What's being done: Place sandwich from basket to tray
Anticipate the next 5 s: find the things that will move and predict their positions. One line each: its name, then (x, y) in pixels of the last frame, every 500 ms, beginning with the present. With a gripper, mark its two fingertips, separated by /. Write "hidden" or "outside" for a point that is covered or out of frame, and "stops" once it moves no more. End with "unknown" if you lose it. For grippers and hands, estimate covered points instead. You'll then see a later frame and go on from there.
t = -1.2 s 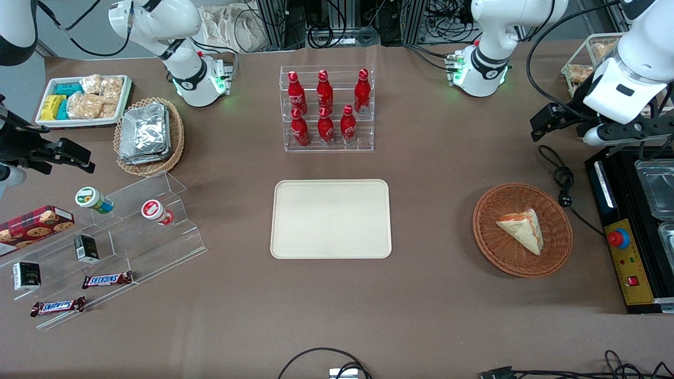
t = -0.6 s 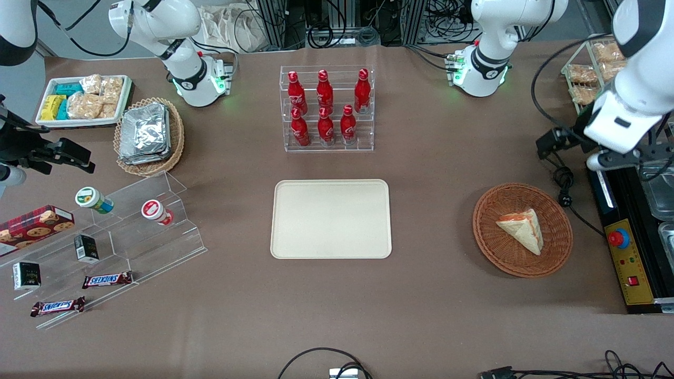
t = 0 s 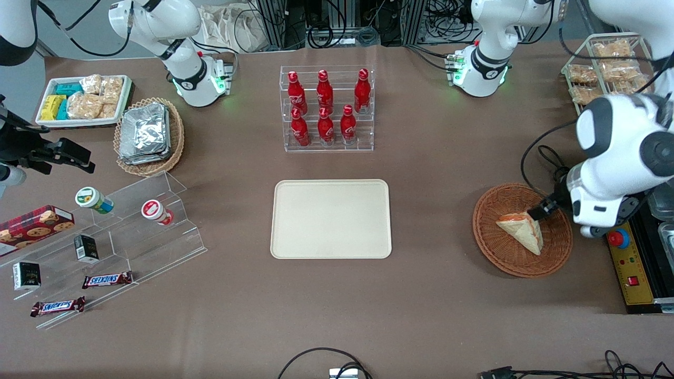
triangular sandwich: (523, 230) (523, 231) (523, 232) (523, 234) (521, 228) (487, 211) (408, 206) (378, 226) (376, 228) stops
gripper: (532, 212)/(558, 192) (516, 230)/(535, 210) (512, 230)/(531, 211) (514, 225)/(521, 217) (524, 222)/(533, 217) (488, 189)/(496, 189) (389, 181)/(396, 181) (378, 206)/(384, 206) (376, 211)/(382, 211) (369, 213)/(385, 214) (365, 221)/(396, 221)

